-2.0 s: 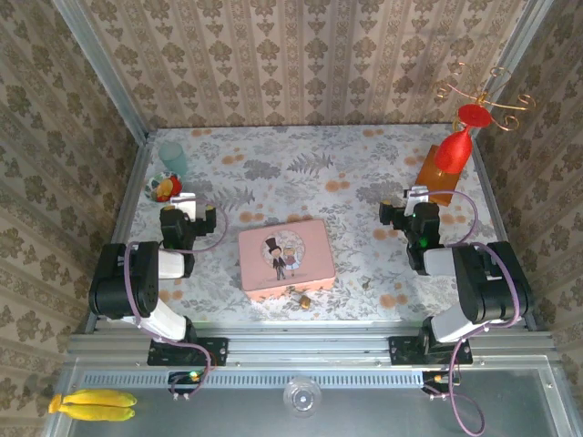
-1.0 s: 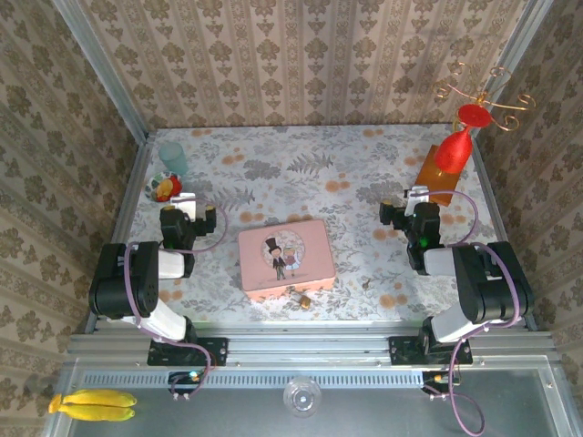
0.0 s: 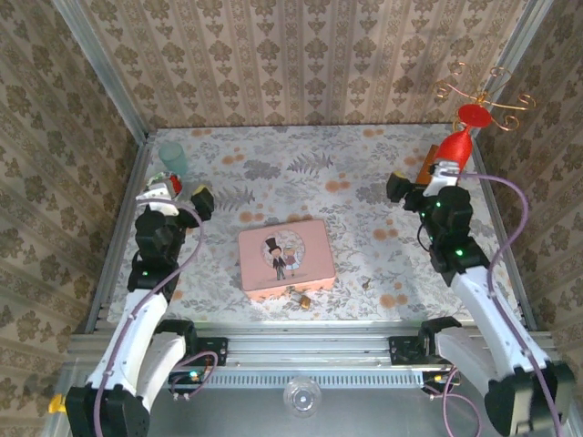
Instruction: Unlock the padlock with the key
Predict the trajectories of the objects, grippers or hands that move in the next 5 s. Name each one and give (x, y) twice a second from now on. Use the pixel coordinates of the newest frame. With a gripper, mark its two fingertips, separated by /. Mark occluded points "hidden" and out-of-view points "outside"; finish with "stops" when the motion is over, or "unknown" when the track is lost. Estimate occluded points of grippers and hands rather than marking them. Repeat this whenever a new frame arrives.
small silver key: (366, 284) (366, 284) (366, 284) hidden hidden hidden hidden hidden hidden hidden (321, 231)
robot's left gripper: (170, 195)/(202, 187) (190, 213)/(214, 206) (262, 240)/(291, 260) (255, 244)/(284, 265) (254, 245)/(283, 265) (256, 244)/(285, 264) (256, 244)/(285, 265) (254, 243)/(284, 263) (247, 233)/(278, 245) (261, 213)/(290, 223) (279, 222)/(300, 238)
robot's right gripper: (397, 173)/(432, 177) (408, 205)/(438, 219) (363, 247)/(394, 252) (363, 277)/(384, 282) (360, 281)/(373, 284) (362, 285)/(371, 286) (365, 284)/(367, 285) (364, 278)/(365, 278) (364, 261)/(365, 261) (341, 237)/(342, 237) (324, 231)/(325, 231)

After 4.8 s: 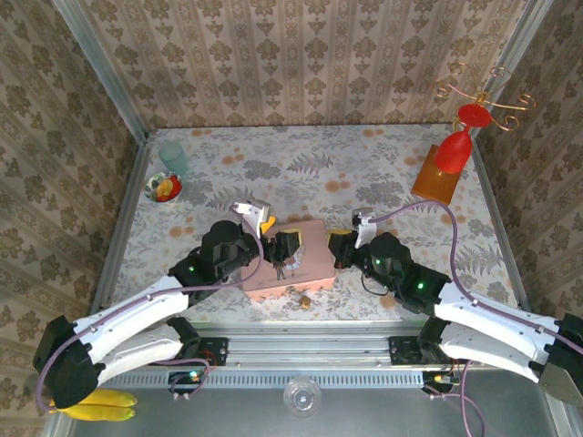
small silver key: (326, 232) (312, 229) (305, 231) (302, 235) (300, 230) (299, 220) (305, 216) (320, 231) (328, 239) stops
robot's left gripper: (275, 218)/(299, 230) (280, 227)/(299, 248) (297, 228)/(308, 244) (302, 235)/(307, 243) (302, 239)/(303, 240) (296, 221)/(296, 222) (298, 216)/(298, 217) (317, 234)/(317, 234) (322, 241)/(322, 241) (323, 244)/(323, 244) (325, 246)/(325, 247)
robot's right gripper: (329, 233)/(329, 233) (317, 225)/(317, 225) (306, 233)/(307, 233) (305, 234)/(306, 234) (305, 233)/(306, 233) (317, 231)/(330, 230) (338, 231)/(348, 236) (331, 235)/(336, 240) (333, 240)/(336, 246) (333, 243)/(335, 248) (333, 247)/(334, 247)

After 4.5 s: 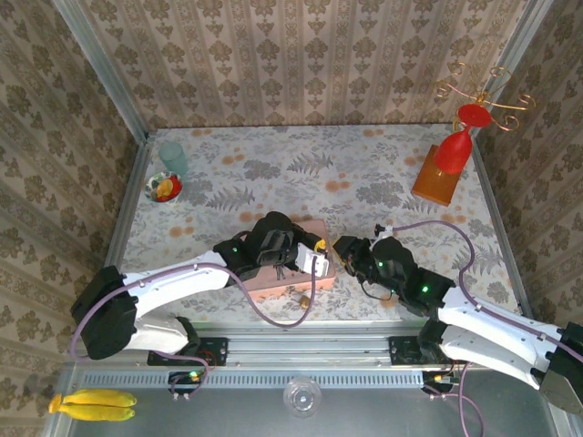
small silver key: (330, 241) (331, 238) (333, 235) (332, 230) (318, 220) (311, 215) (310, 215) (308, 214) (305, 214) (302, 215) (298, 215)
robot's left gripper: (324, 244)/(323, 244) (325, 246)/(325, 247) (327, 237)/(326, 247) (296, 208)/(310, 231) (286, 204)/(296, 206) (305, 210)/(308, 208) (310, 212)/(311, 210) (310, 211)/(311, 211) (298, 200)/(298, 200) (300, 208)/(300, 208) (301, 212)/(301, 212)
robot's right gripper: (333, 243)/(335, 248) (333, 247)/(334, 247) (335, 246)/(335, 246) (336, 234)/(337, 234) (321, 222)/(322, 223) (317, 220)/(318, 220) (315, 216)/(315, 216) (315, 215)/(315, 216) (321, 206)/(327, 210) (306, 211)/(310, 212) (302, 214)/(306, 214)

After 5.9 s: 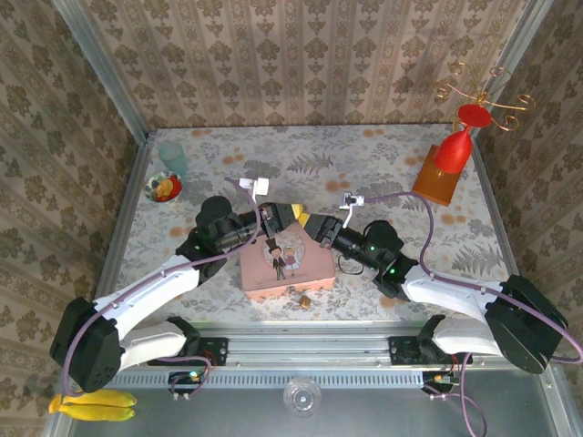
pink tin box: (287, 259) (287, 259) (287, 259) (287, 259) (287, 259) (287, 259) (287, 251) (285, 227) (281, 205) stops
small brass padlock: (303, 300) (303, 300) (303, 300) (303, 300) (303, 300) (303, 300) (298, 297) (289, 274) (285, 249) (284, 244) hidden
small silver key: (297, 216) (299, 218) (316, 218) (334, 217) (353, 217) (360, 219) (361, 221) (359, 223) (356, 225) (349, 229) (343, 233)
robot's left gripper: (302, 207)/(302, 207) (302, 211)/(302, 211) (279, 215)/(293, 216) (249, 242)/(274, 246) (252, 281)/(279, 286) (264, 298)/(290, 300) (266, 289)/(291, 289) (265, 258)/(289, 257) (264, 228)/(286, 227) (260, 247)/(279, 248) (269, 245)/(285, 247)
robot's right gripper: (300, 216)/(302, 216) (304, 219)/(304, 219) (317, 220)/(318, 220) (349, 222)/(350, 222) (359, 220)/(360, 221) (365, 221)/(365, 222) (365, 224)/(366, 224) (363, 227)/(364, 228) (360, 230)/(360, 230) (352, 232)/(353, 232) (338, 242)/(339, 242)

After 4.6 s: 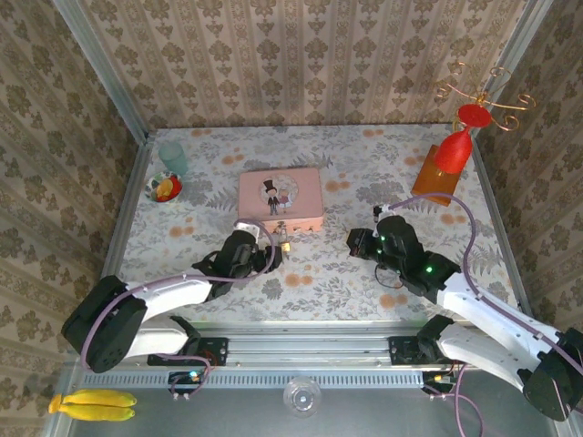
small brass padlock: (284, 244) hidden hidden hidden hidden hidden hidden hidden hidden (293, 233) (293, 232)
small silver key: (348, 230) (341, 234) (335, 237) (333, 238) (333, 238) (332, 242) (329, 246) (324, 250) (313, 248) (304, 242) (302, 239)
robot's left gripper: (259, 248)/(278, 249) (270, 245)/(286, 247) (278, 240)/(292, 242) (285, 242)/(297, 243) (286, 244)/(292, 244) (290, 250)/(294, 249) (293, 248)/(297, 247) (296, 245)/(298, 243) (297, 238)/(298, 237) (296, 233)/(297, 232) (296, 232)/(297, 230)
robot's right gripper: (349, 235)/(350, 235) (337, 242)/(338, 242) (336, 243)/(336, 243) (336, 243)/(336, 243) (336, 242)/(337, 243) (335, 244)/(335, 244) (333, 248)/(334, 248) (327, 255)/(328, 256) (315, 253)/(315, 254) (308, 246)/(308, 246) (308, 244)/(308, 245)

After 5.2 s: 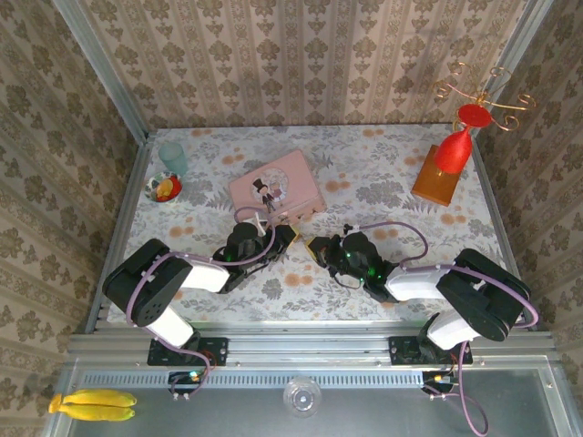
pink tin box: (277, 190) (278, 191) (278, 194) (281, 199) stops

